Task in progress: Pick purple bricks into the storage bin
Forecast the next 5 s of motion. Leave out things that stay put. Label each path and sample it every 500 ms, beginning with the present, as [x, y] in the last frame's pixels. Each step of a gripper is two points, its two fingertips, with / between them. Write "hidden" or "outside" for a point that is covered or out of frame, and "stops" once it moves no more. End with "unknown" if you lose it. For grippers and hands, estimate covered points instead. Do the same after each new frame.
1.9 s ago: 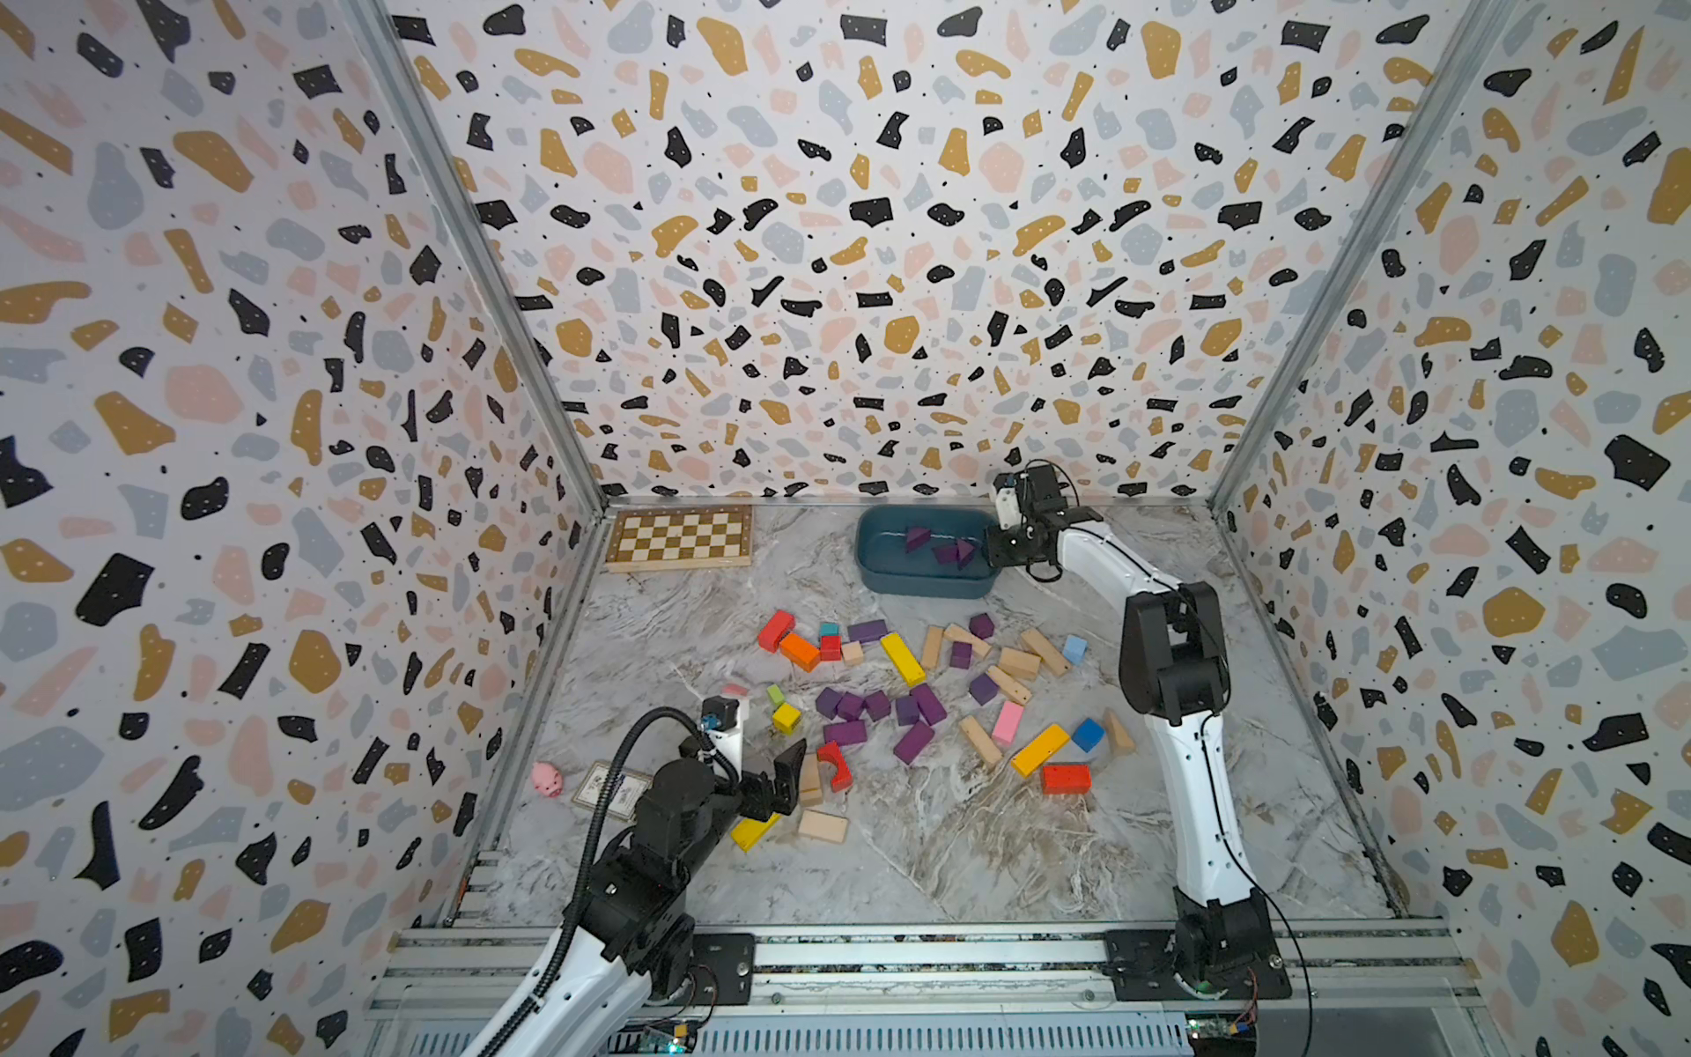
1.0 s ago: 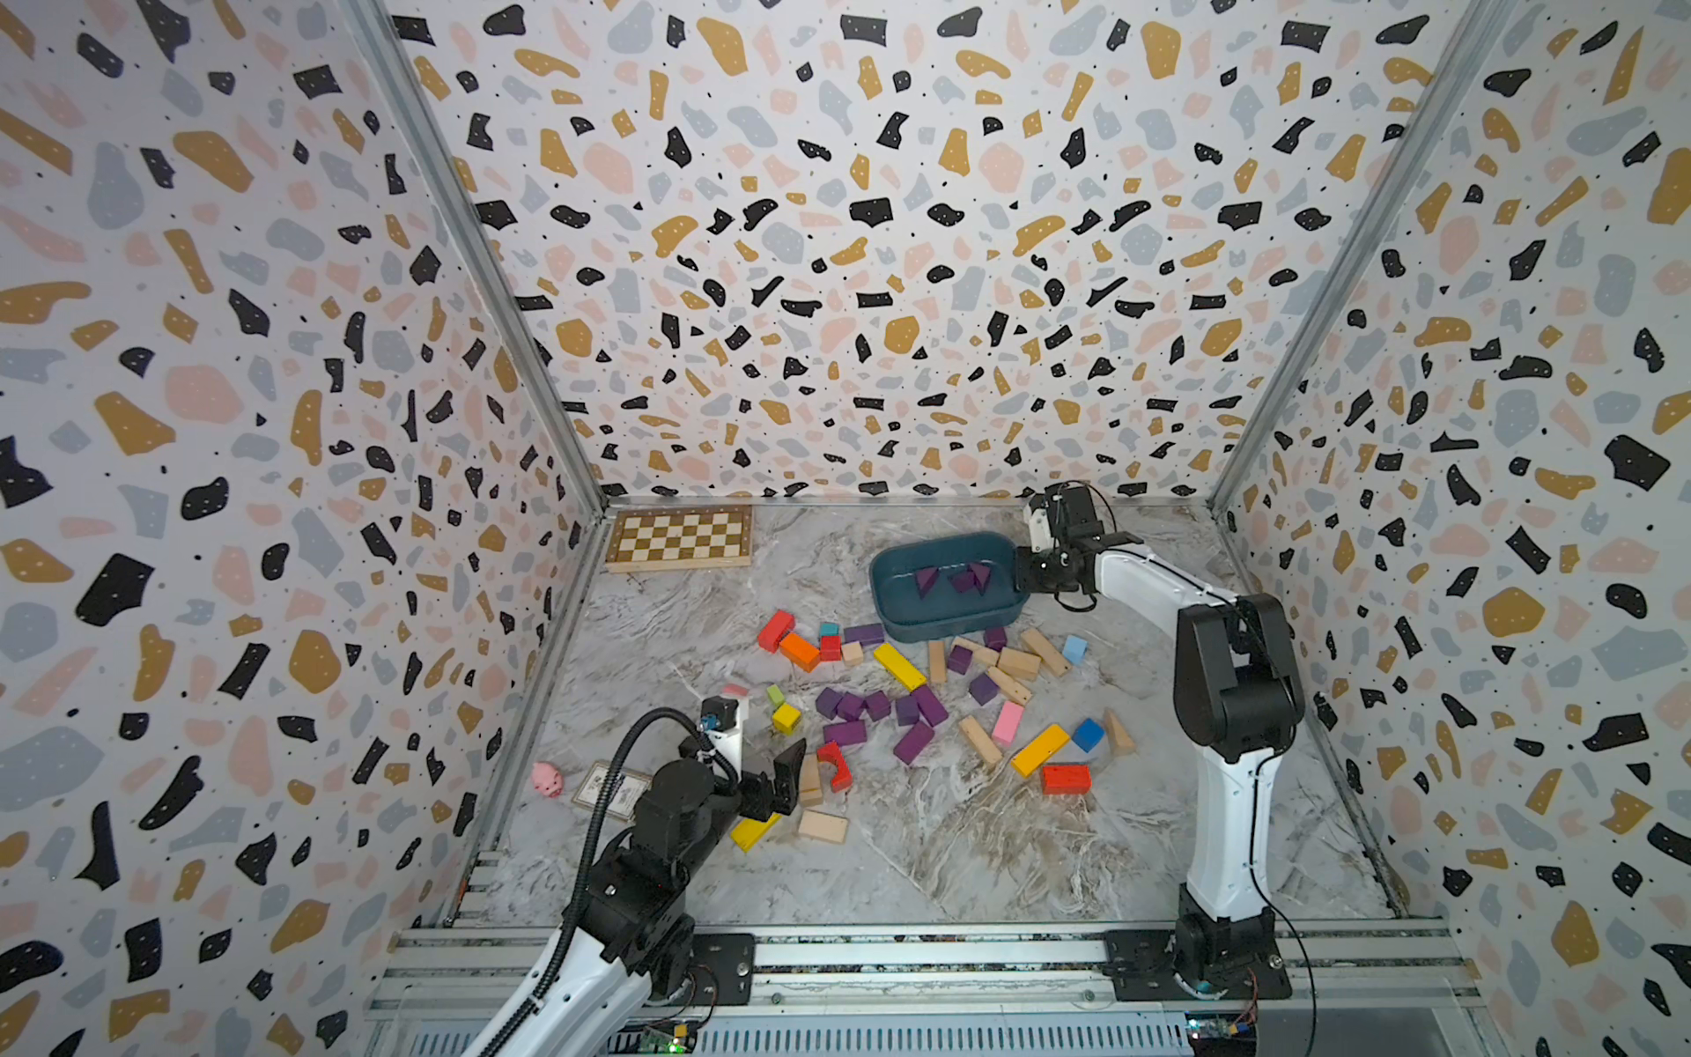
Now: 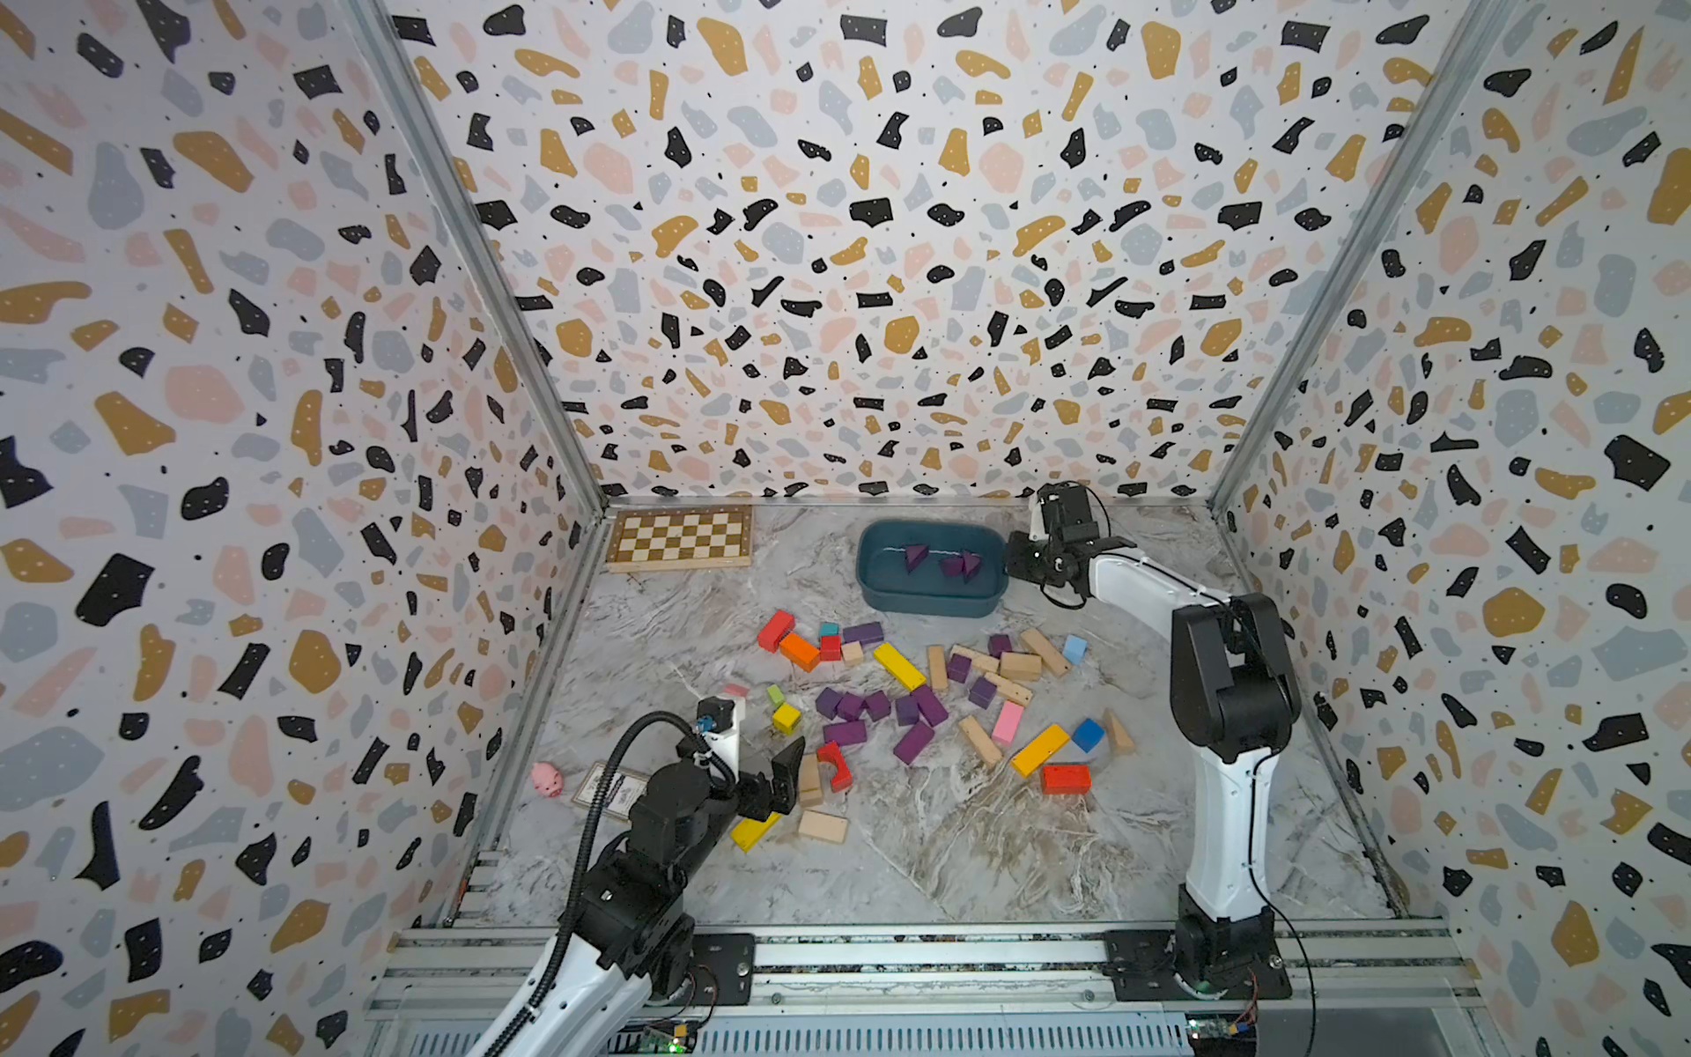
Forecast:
small purple cube: [999, 642] [999, 642] [999, 642] [998, 642] [996, 639] [994, 616] [972, 540] [941, 547] [927, 555] stops
robot's right gripper: [1005, 557]/[1012, 559] [1000, 562]/[1025, 567] [995, 632]/[1027, 629] [981, 636]/[1012, 633] [986, 639]/[1006, 636] [988, 623]/[1006, 620] [963, 525]/[982, 522] [926, 539]/[943, 536] [914, 546]/[930, 543] [916, 551]/[931, 549] [914, 541]/[940, 536]

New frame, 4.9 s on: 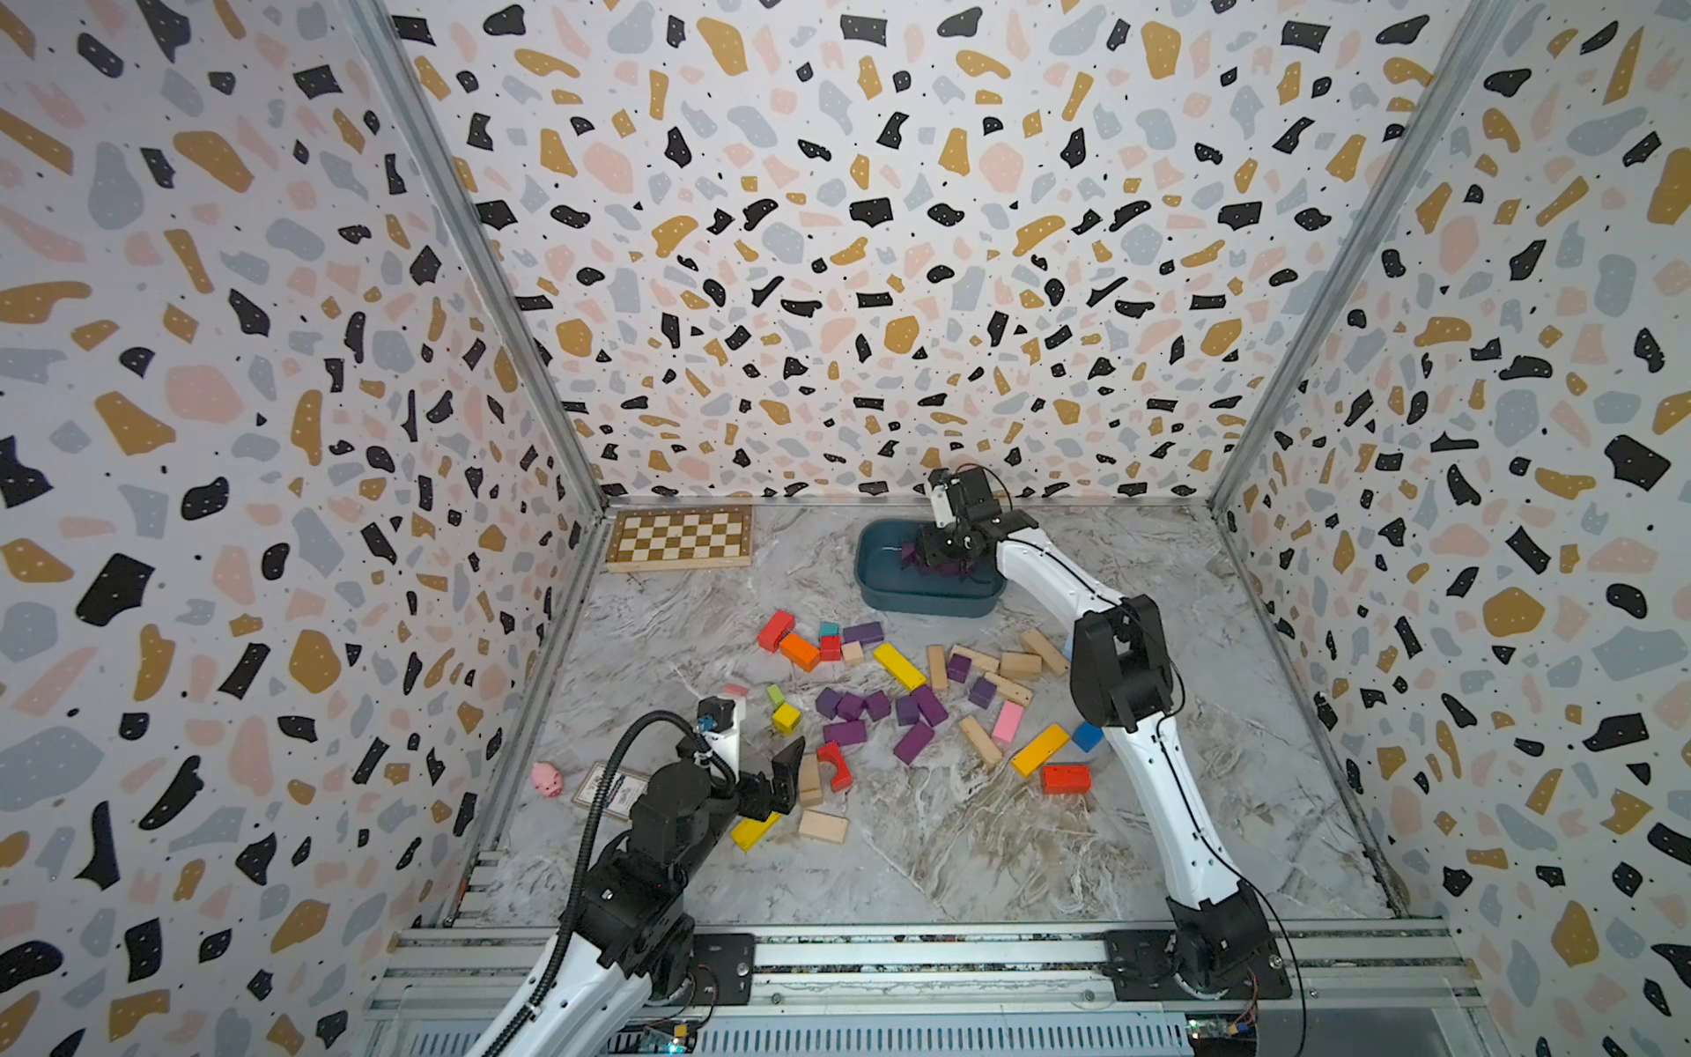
purple square brick: [980, 692] [980, 692] [980, 692] [980, 692] [980, 692] [980, 692] [980, 692] [976, 688] [962, 647] [931, 597] [896, 547]
robot's right gripper: [914, 545]/[939, 541] [927, 512]/[969, 499] [955, 633]/[1009, 608] [968, 695]/[1017, 675] [966, 700]/[1000, 687] [966, 697]/[993, 686] [970, 692]/[987, 685] [968, 688]/[984, 681] [957, 655]/[973, 648] [913, 568]/[930, 561] [881, 548]/[897, 543]

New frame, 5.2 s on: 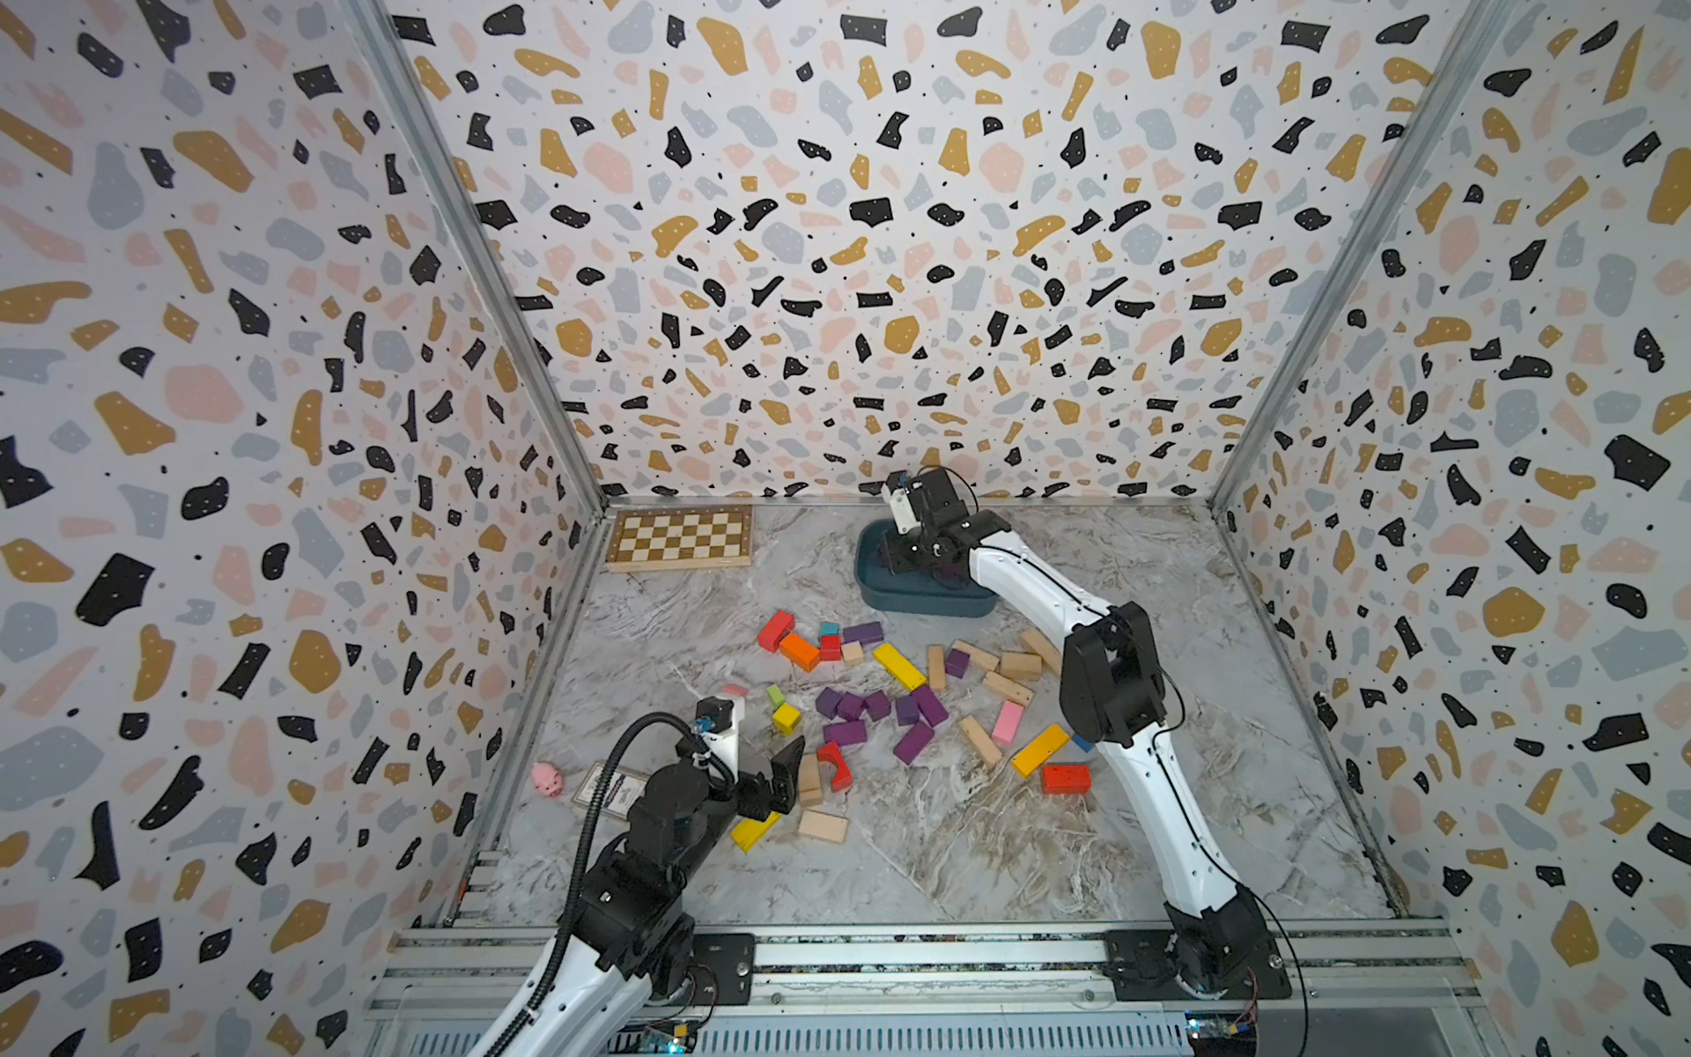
robot's right gripper: [880, 553]/[896, 549] [879, 558]/[894, 557] [876, 548]/[891, 548] [873, 546]/[899, 546] [866, 535]/[906, 529] [903, 549]/[945, 532] [949, 649]/[985, 632] [947, 664]/[977, 650] stops

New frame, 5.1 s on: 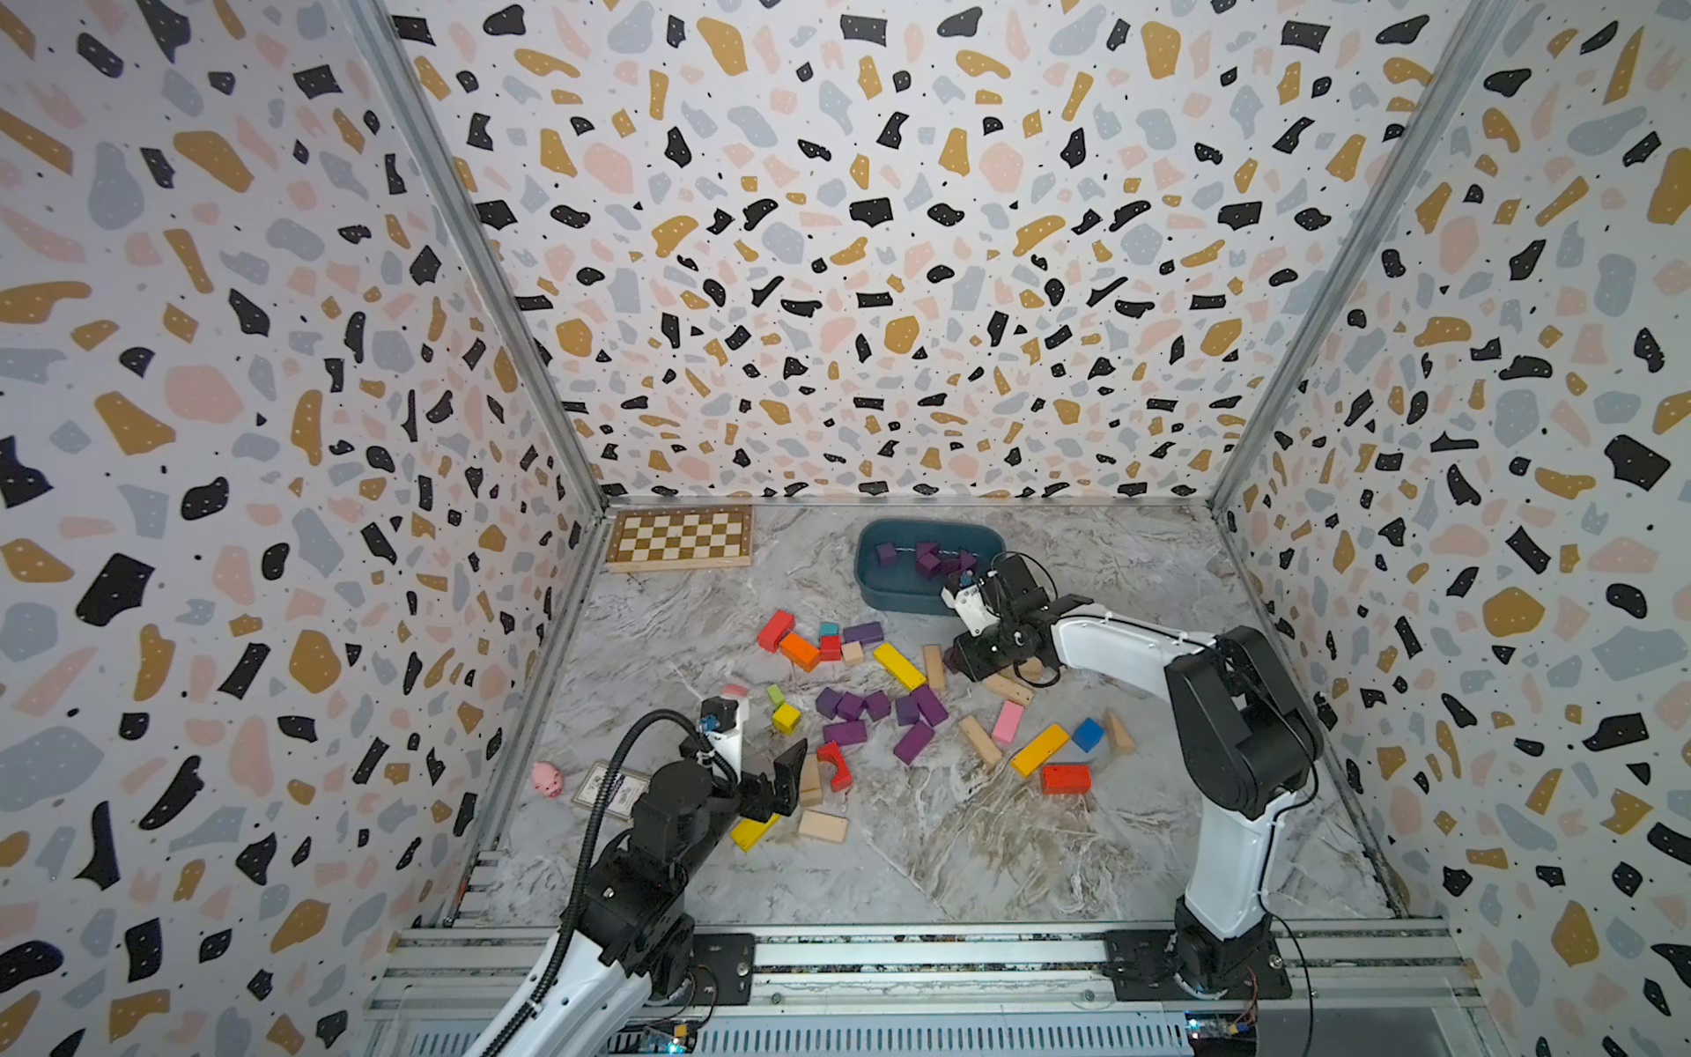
short purple brick: [959, 658] [955, 579] [934, 559] [909, 555] [915, 552] [915, 555] stops
robot's right gripper: [954, 661]/[969, 654] [940, 583]/[956, 576] [900, 535]/[916, 530] [896, 549]/[911, 544] [906, 540]/[922, 536] [903, 538]/[918, 535] [898, 539]/[922, 534] [886, 511]/[935, 491] [891, 626]/[936, 589] [933, 697]/[966, 673] [931, 714]/[958, 696]

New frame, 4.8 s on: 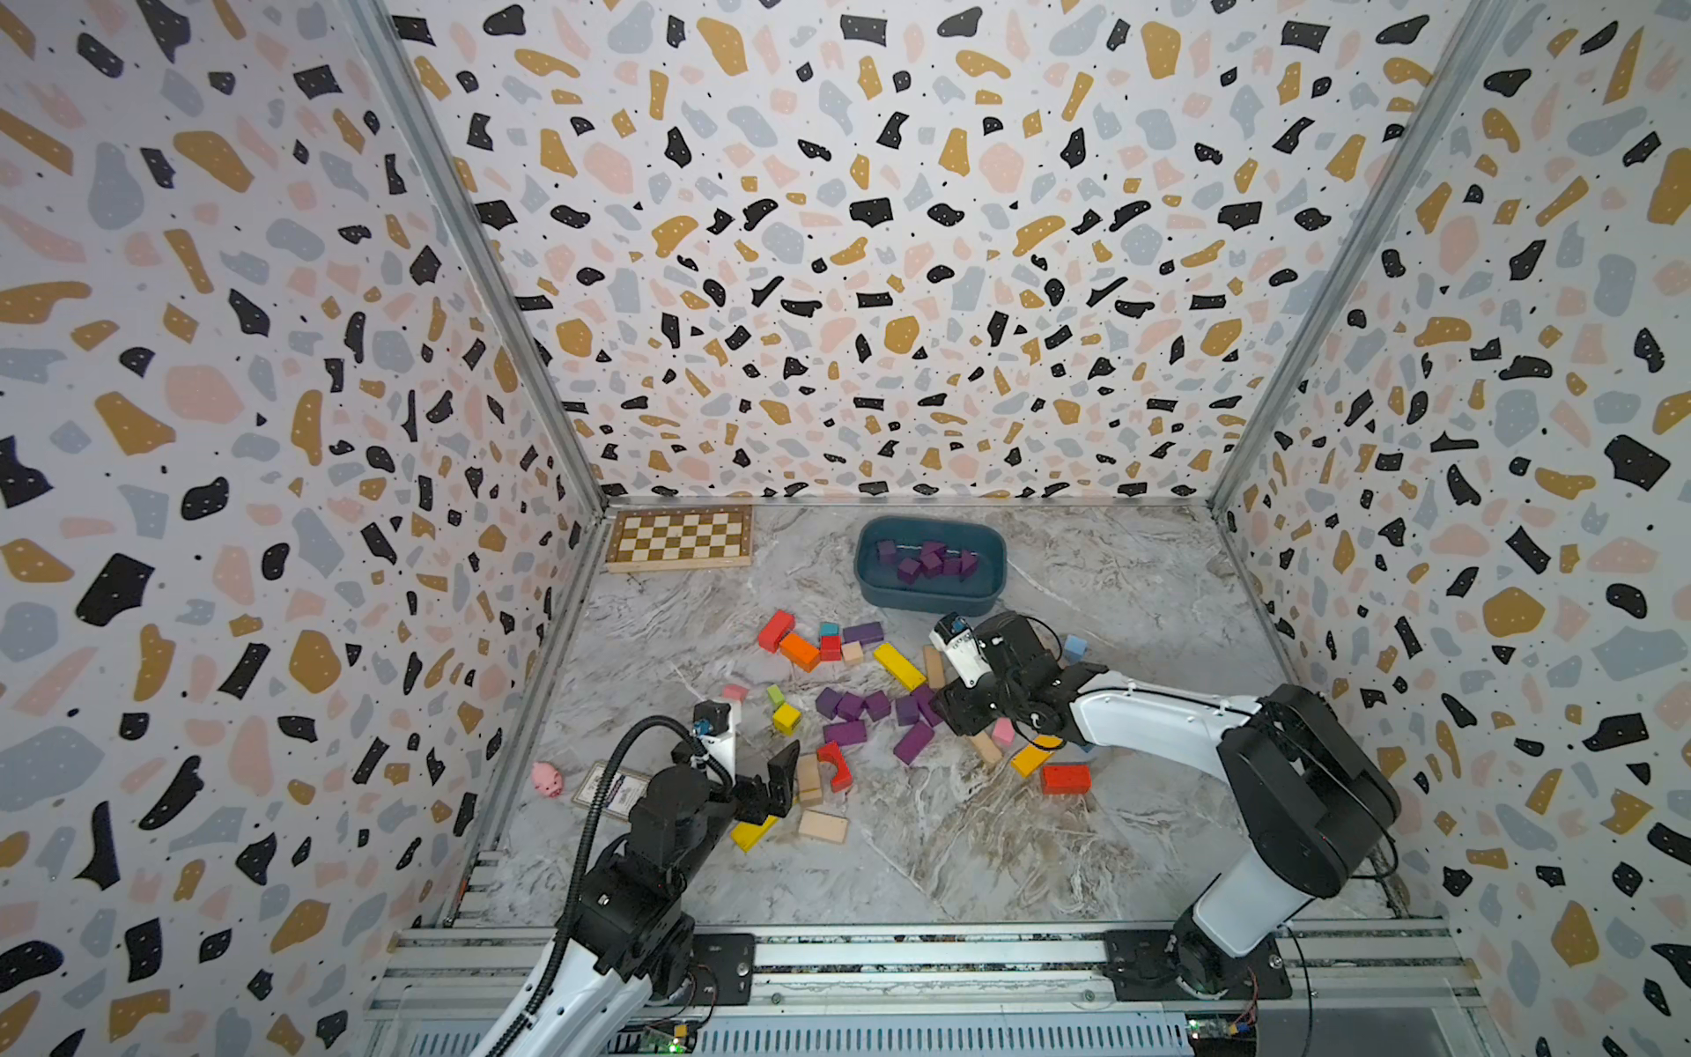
long purple brick: [927, 703] [927, 703] [927, 703] [925, 670] [904, 566] [894, 556] [880, 563] stops
robot's right gripper: [932, 705]/[960, 685] [926, 712]/[952, 694] [924, 707]/[941, 695] [928, 691]/[942, 680] [901, 557]/[915, 546] [894, 565]/[901, 551] [881, 575]/[885, 559] [881, 582]/[884, 566] [882, 585]/[888, 560] [886, 581]/[894, 549] [870, 561]/[876, 525]

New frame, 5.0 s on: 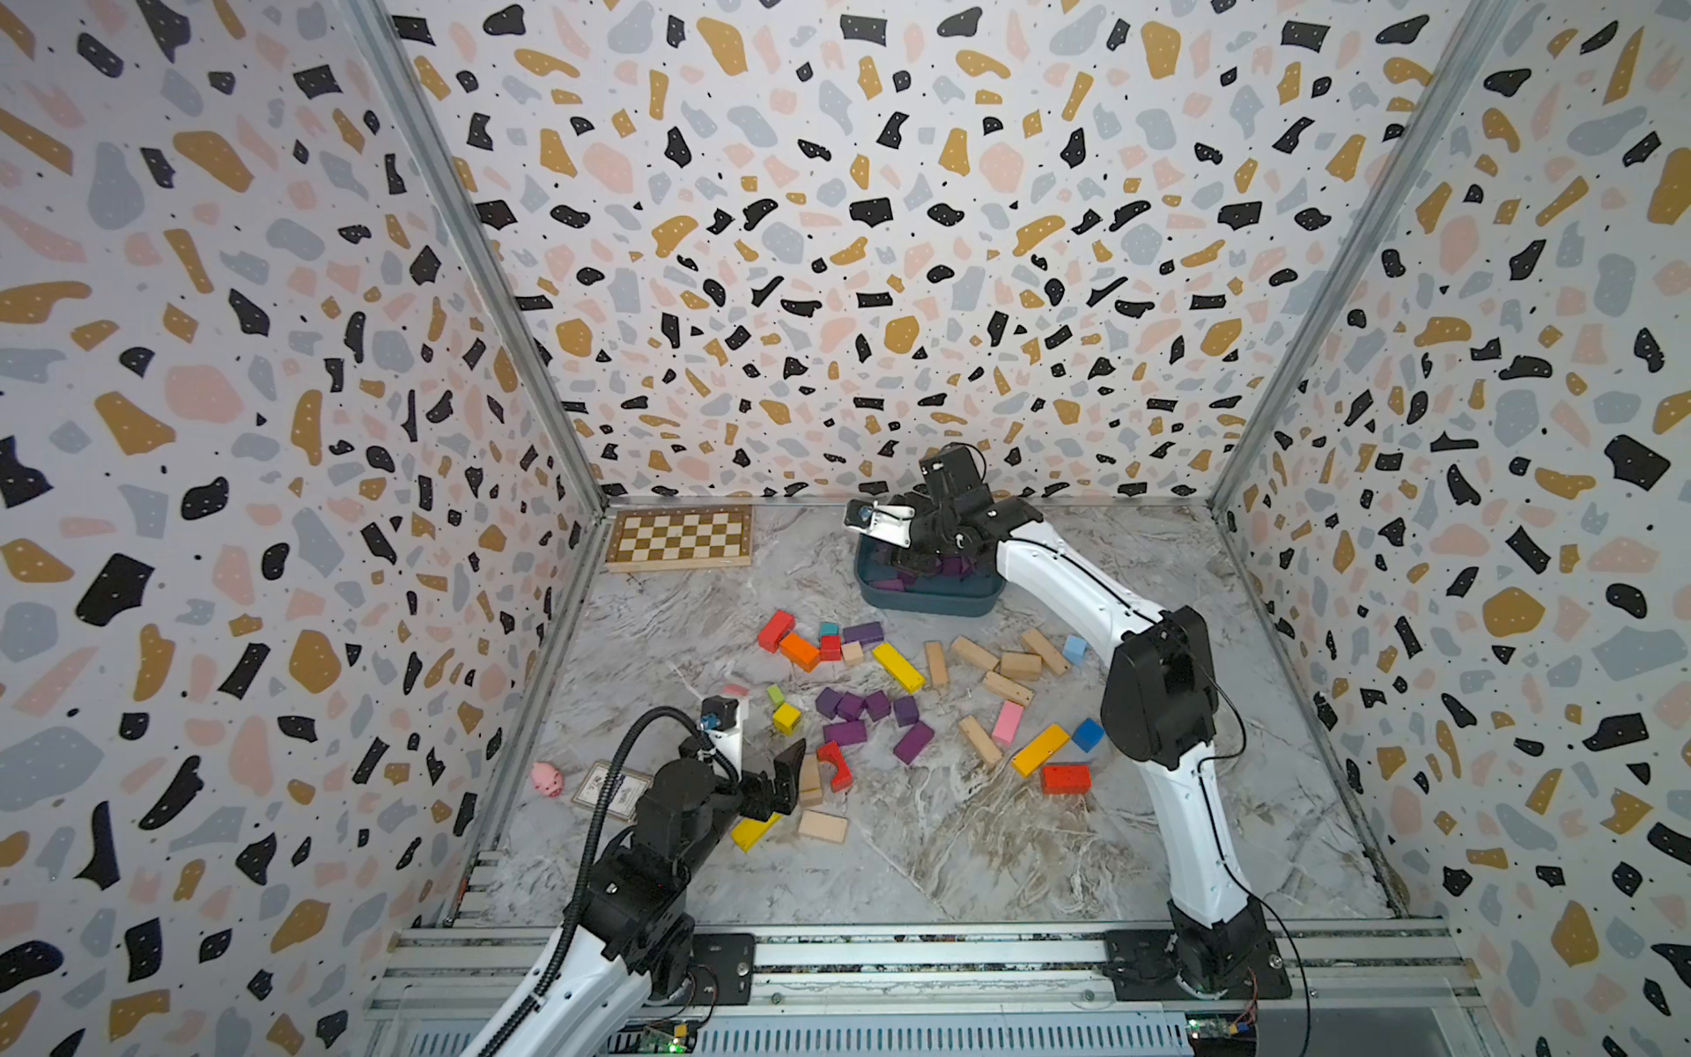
flat purple brick: [861, 634] [861, 634] [861, 634] [861, 634] [861, 634] [861, 634] [861, 634] [861, 634] [861, 633] [863, 622] [874, 569]
robot's right gripper: [873, 559]/[878, 523] [855, 613]/[857, 579] [860, 637]/[862, 605] [862, 650]/[863, 619] [857, 648]/[859, 618] [854, 647]/[856, 617] [848, 651]/[850, 626] [850, 648]/[851, 631] [851, 647]/[852, 629] [848, 633]/[850, 615] [856, 573]/[859, 554]

